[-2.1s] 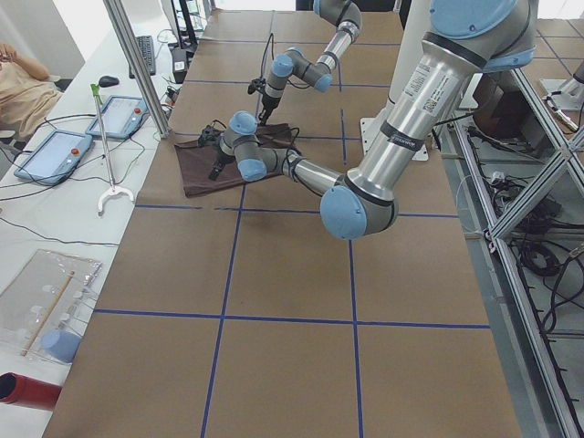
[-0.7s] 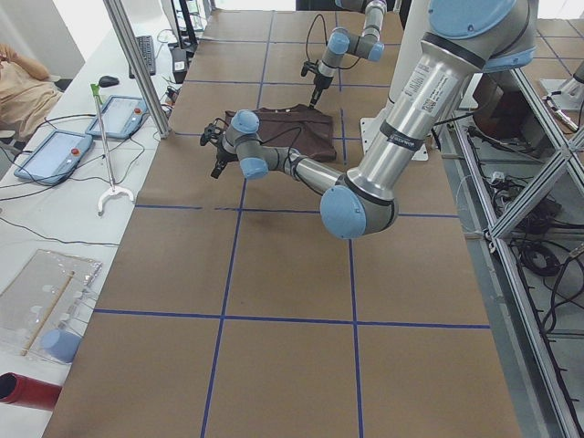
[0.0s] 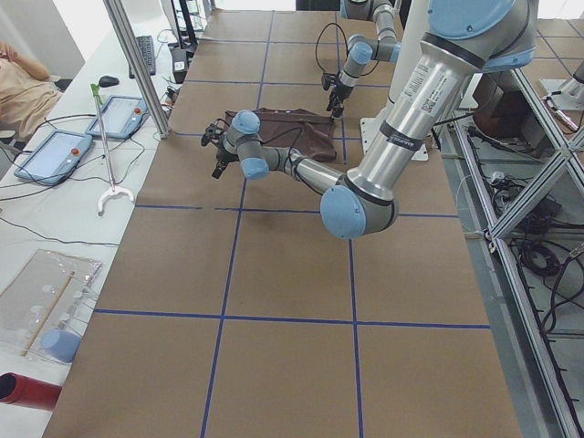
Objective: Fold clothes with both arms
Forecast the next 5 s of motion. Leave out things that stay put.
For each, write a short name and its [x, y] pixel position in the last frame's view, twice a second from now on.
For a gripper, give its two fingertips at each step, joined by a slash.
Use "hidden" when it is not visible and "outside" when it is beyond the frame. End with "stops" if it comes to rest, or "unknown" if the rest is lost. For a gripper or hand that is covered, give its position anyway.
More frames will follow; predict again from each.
robot's right gripper: [329, 121]/[327, 110] [330, 124]/[326, 115] [329, 123]/[326, 117] [330, 122]/[328, 119] [328, 120]/[328, 120] [326, 112]/[326, 112] [330, 108]/[330, 108] [335, 111]/[334, 106] [334, 109]/[331, 97] [327, 115]/[324, 102] [327, 115]/[324, 101]

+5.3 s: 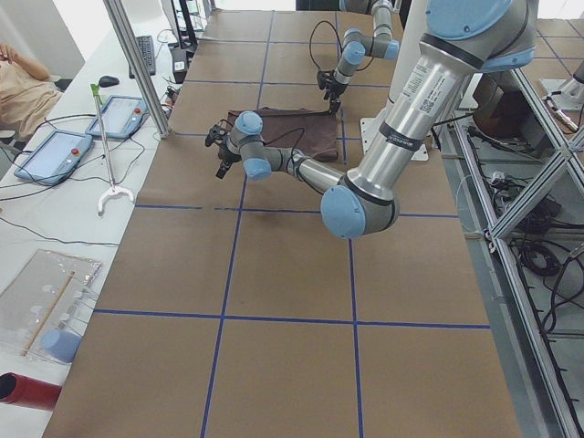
robot's left gripper: [219, 177]/[229, 160] [219, 177]/[229, 160] [219, 177]/[229, 160] [222, 172]/[231, 155] [258, 159]/[264, 140] [301, 153]/[302, 133] [326, 158]/[323, 147] [334, 161]/[330, 152] [335, 161]/[332, 153] [334, 156]/[333, 156] [334, 154]/[334, 154]
robot's right gripper: [328, 115]/[325, 101] [326, 113]/[322, 99] [318, 104]/[316, 89] [310, 99]/[309, 86] [310, 94]/[311, 85] [312, 88]/[314, 82] [312, 86]/[315, 82] [312, 86]/[315, 82] [312, 86]/[315, 82] [311, 87]/[314, 82] [311, 91]/[317, 87]

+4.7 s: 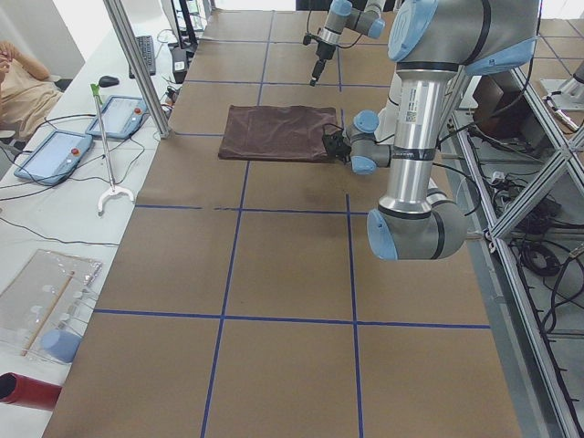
dark brown garment: [279, 133] [279, 133] [279, 133] [279, 133] [279, 133] [279, 133] [279, 133] [279, 133] [278, 132] [293, 132] [303, 132]
robot's left gripper: [334, 155]/[334, 155] [334, 154]/[334, 154] [334, 153]/[334, 152] [334, 153]/[334, 152] [334, 152]/[334, 152] [334, 152]/[334, 152] [334, 151]/[334, 151] [334, 151]/[334, 150] [339, 137]/[339, 137] [351, 115]/[351, 115] [346, 116]/[346, 116]
robot's right gripper: [311, 87]/[315, 83] [317, 98]/[324, 94] [328, 116]/[337, 110] [327, 119]/[334, 114] [326, 120]/[333, 115] [326, 121]/[333, 116] [325, 123]/[332, 119] [326, 121]/[327, 120] [326, 112]/[326, 111] [344, 88]/[345, 88] [333, 93]/[334, 92]

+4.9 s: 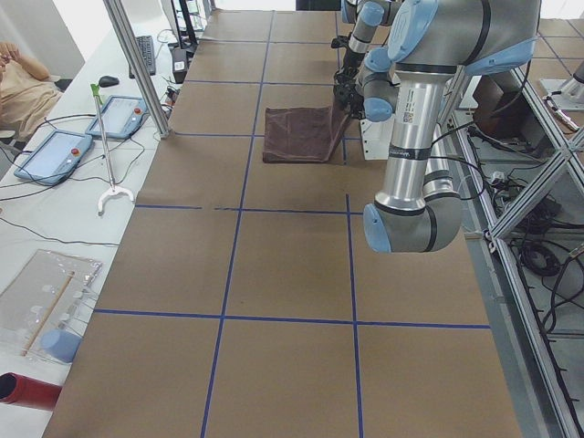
dark brown garment: [304, 131] [300, 132] [297, 134] stops
robot's left gripper: [350, 116]/[350, 116] [327, 118]/[327, 118] [300, 125]/[299, 125] [280, 137]/[280, 137] [277, 144]/[276, 144] [277, 146]/[277, 145] [275, 150]/[275, 142] [273, 154]/[275, 137] stops
robot's right gripper: [339, 92]/[339, 92] [319, 93]/[319, 93] [304, 99]/[305, 99] [293, 105]/[294, 104] [283, 113]/[284, 113] [281, 115]/[281, 115] [278, 117]/[285, 113] [283, 122]/[292, 113] [284, 128]/[291, 116] [262, 114]/[266, 100] [248, 104]/[253, 94]

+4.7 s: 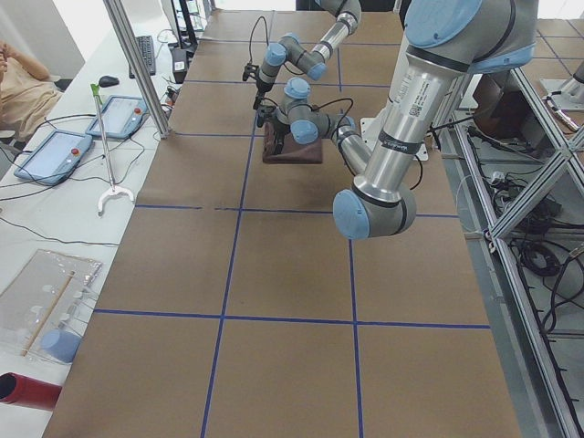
robot's left gripper: [273, 154]/[275, 136] [275, 154]/[277, 137] [276, 160]/[277, 144] [276, 163]/[277, 147] [260, 173]/[261, 158] [245, 173]/[247, 158] [249, 160]/[250, 145] [257, 160]/[257, 145] [257, 172]/[258, 158] [245, 182]/[247, 167] [242, 175]/[248, 159]
robot's right gripper: [253, 109]/[258, 96] [248, 102]/[253, 93] [250, 99]/[255, 90] [251, 99]/[256, 89] [252, 100]/[257, 90] [252, 100]/[257, 91] [252, 100]/[257, 90] [251, 96]/[256, 87] [251, 95]/[256, 87] [251, 95]/[256, 87] [251, 83]/[255, 73]

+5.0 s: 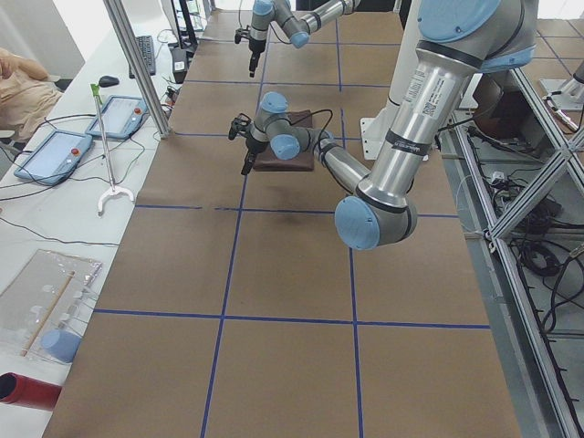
robot's left gripper: [242, 175]/[248, 159] [253, 183]/[263, 166] [256, 242]/[266, 218] [274, 304]/[283, 273] [279, 321]/[288, 289] [282, 322]/[290, 291] [293, 334]/[299, 301] [289, 331]/[296, 298] stops
robot's right gripper: [251, 82]/[255, 72] [268, 34]/[267, 24] [297, 9]/[295, 0] [309, 8]/[309, 1] stops

